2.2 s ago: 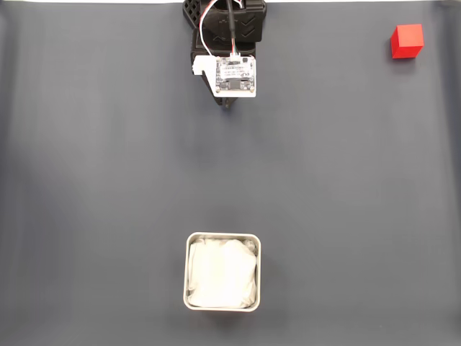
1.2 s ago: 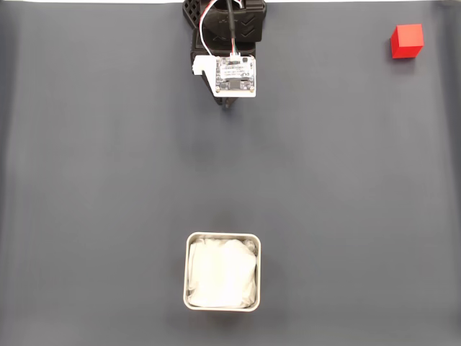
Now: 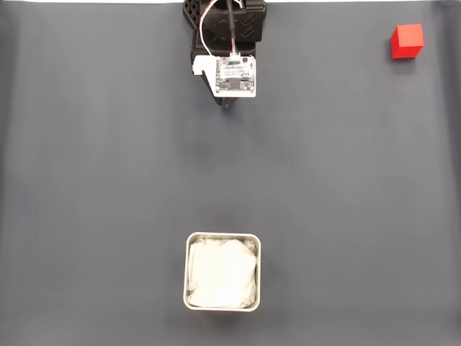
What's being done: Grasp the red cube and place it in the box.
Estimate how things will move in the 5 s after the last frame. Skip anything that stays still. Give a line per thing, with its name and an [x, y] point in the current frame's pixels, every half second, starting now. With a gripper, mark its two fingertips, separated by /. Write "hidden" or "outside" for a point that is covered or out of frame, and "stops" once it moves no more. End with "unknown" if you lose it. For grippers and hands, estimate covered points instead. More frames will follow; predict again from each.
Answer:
black robot gripper: [220, 105]/[227, 107] [215, 123]/[223, 124] [213, 115]/[222, 116] [214, 113]/[224, 114] [237, 114]/[246, 114] [260, 116]/[269, 114] [287, 112]/[295, 110] [326, 89]/[334, 84] [365, 66]/[372, 59] [372, 47]/[379, 39] [379, 29]/[385, 19]

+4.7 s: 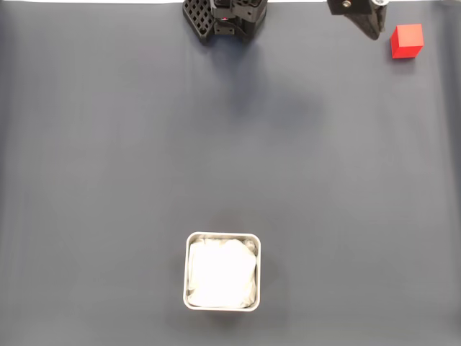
black robot gripper: [375, 39]/[382, 31] [381, 22]/[388, 12] [388, 22]/[394, 4] [395, 29]/[398, 5] [401, 35]/[403, 7] [406, 42]/[406, 10] [407, 47]/[407, 15] [411, 53]/[408, 19] [412, 53]/[408, 20] stops

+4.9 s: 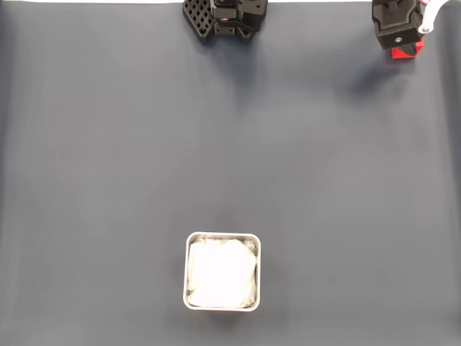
red cube: [407, 41] [406, 42] [406, 43] [405, 44] [404, 47] [412, 51] [425, 70] [436, 92] [440, 112] [426, 139] [396, 168]
black robot gripper: [413, 55]/[408, 22] [413, 55]/[409, 27] [412, 54]/[409, 31] [412, 55]/[409, 35] [411, 57]/[408, 37] [418, 62]/[416, 41] [428, 82]/[431, 60] [437, 104]/[446, 81] [438, 125]/[452, 100] [420, 150]/[441, 127] [385, 178]/[414, 158]

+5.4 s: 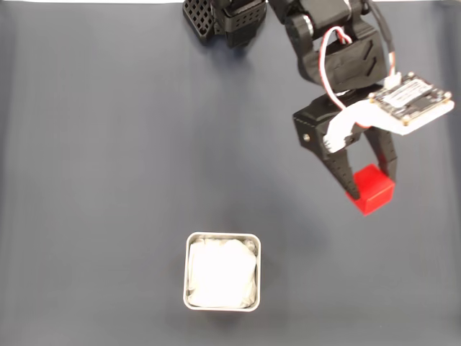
red cube: [370, 189] [335, 219] [302, 237] [270, 254] [246, 261] [222, 268] [219, 269] [218, 271] [224, 281] stops
black robot gripper: [357, 198]/[390, 180] [317, 226]/[356, 215] [283, 243]/[323, 238] [250, 257]/[292, 259] [227, 263]/[267, 267] [203, 269]/[242, 276] [201, 271]/[240, 278] [200, 272]/[239, 280] [200, 275]/[283, 267] [200, 275]/[294, 265] [201, 271]/[268, 265]

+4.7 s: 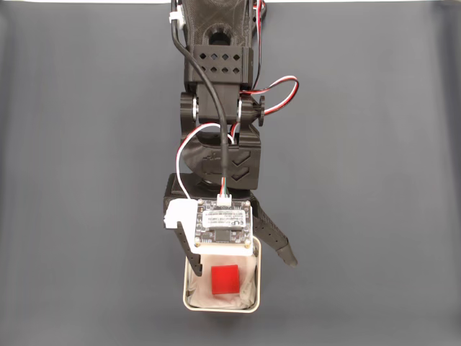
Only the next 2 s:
black robot gripper: [200, 275]/[295, 265] [202, 266]/[245, 264] [210, 217]/[222, 220] [222, 136]/[230, 138] [220, 104]/[227, 107]

